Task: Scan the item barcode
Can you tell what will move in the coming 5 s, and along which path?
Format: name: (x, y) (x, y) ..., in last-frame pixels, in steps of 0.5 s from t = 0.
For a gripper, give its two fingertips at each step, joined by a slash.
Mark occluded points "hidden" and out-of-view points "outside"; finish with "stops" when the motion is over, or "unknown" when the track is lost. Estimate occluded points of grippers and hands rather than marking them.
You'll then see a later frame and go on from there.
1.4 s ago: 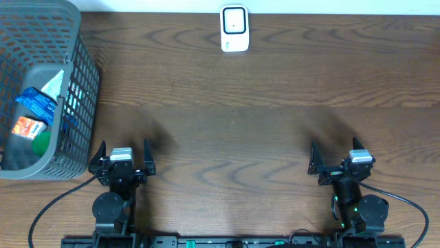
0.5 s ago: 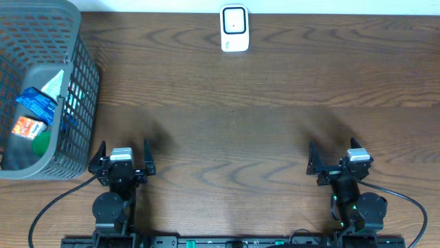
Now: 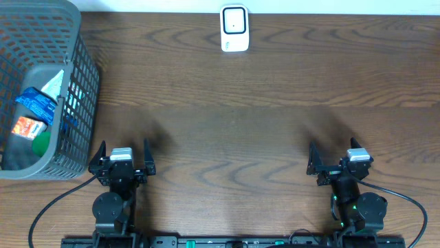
robot's left gripper: (103, 141)/(143, 140) (103, 141)/(143, 140) (103, 141)/(143, 140) (103, 141)/(143, 140) (103, 141)/(143, 140) (110, 139)/(150, 142) (98, 113)/(141, 115) (88, 98)/(127, 87) outside/(1, 98) (12, 148)/(33, 117) (27, 155)/(47, 126)

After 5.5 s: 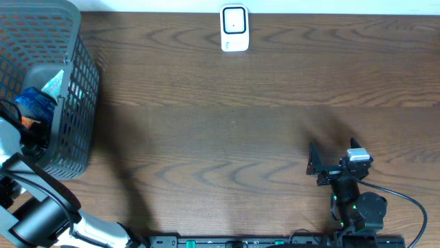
white jar with green lid: hidden (32, 128) (115, 42) (199, 97) (221, 113) stops
long blue snack packet: (44, 108) (44, 108) hidden (44, 108) (44, 108) (44, 108) (44, 108) (44, 108) (33, 86) (124, 52) (256, 99)
robot's left gripper: (38, 158)/(53, 135) (12, 131)/(25, 109) (99, 44)/(124, 33) (217, 99)/(237, 89) (212, 117)/(237, 101) (42, 53)/(76, 17) (18, 128)/(31, 94) (52, 128)/(61, 108) (18, 93)/(20, 90) (124, 32)/(128, 30) (274, 113)/(277, 114)

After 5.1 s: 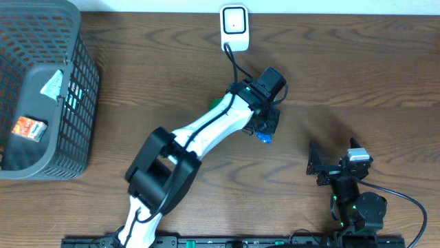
small orange and white pack: (29, 128) (29, 128) (29, 128) (29, 128) hidden hidden hidden (155, 75) (190, 122) (197, 131) (197, 131)
robot's left gripper: (272, 120)/(276, 121) (252, 44)/(288, 63) outside/(26, 37) (6, 133)/(21, 99) (19, 141)/(36, 112) (13, 144)/(18, 134) (51, 46)/(59, 37) (162, 103)/(173, 97) (180, 128)/(210, 119) (10, 55)/(51, 24) (25, 96)/(42, 67)

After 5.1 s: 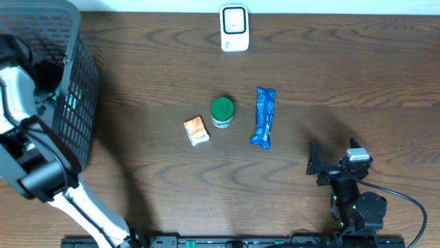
light teal wipes packet: (60, 88) hidden (34, 34) (97, 73) (159, 111) (172, 118) stops
robot's left gripper: (36, 98)/(52, 70) (50, 96)/(52, 94) (26, 39)/(31, 36) (160, 104)/(163, 102) (159, 114)/(188, 106) outside outside/(26, 74) outside outside/(1, 119) outside/(9, 113) outside/(8, 113)
robot's right gripper: (313, 142)/(349, 139) (313, 142)/(349, 139) (313, 142)/(349, 139) (313, 142)/(349, 139) (313, 142)/(349, 139) (313, 142)/(349, 138) (318, 134)/(354, 128) (268, 92)/(300, 91) (211, 92)/(235, 106) (223, 94)/(240, 124) (213, 97)/(228, 124)

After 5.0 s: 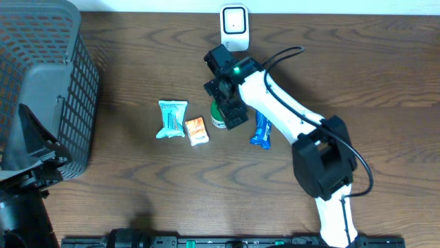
white jar with green lid: (222, 112) (222, 117) (246, 114) (259, 111) (257, 118) (250, 128) hidden hidden hidden hidden hidden
robot's left gripper: outside/(8, 113) outside/(9, 113) outside outside (7, 211)/(74, 197) (96, 144)/(138, 145) (108, 148)/(146, 147) (113, 150)/(150, 150) stops
robot's right gripper: (213, 97)/(228, 124) (214, 115)/(224, 131) (231, 121)/(247, 131) (248, 110)/(270, 119) (250, 122)/(273, 128) (235, 127)/(257, 132) (238, 80)/(260, 82) (247, 7)/(270, 11) (234, 5)/(254, 6) (228, 17)/(247, 18) (234, 24)/(254, 20)

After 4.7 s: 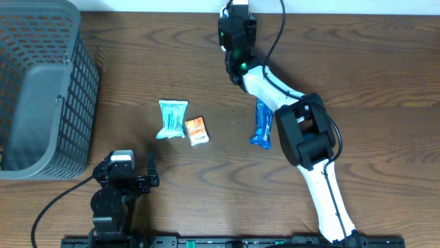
white jar with green lid: hidden hidden (399, 95) (428, 134) (431, 140) (433, 145) stops
long blue snack packet: (263, 117) (263, 117) (263, 117) (263, 117) (263, 117) (263, 117) (263, 117) (263, 117) (268, 119) (263, 115) (249, 107)
robot's right gripper: (228, 15)/(247, 15) (277, 27)/(301, 27) (393, 87)/(410, 104) (427, 124)/(434, 145) (433, 121)/outside (405, 59)/(421, 92) (261, 76)/(295, 84) (247, 105)/(271, 111) (263, 117)/(272, 119) (275, 126)/(275, 126) (252, 105)/(252, 105)

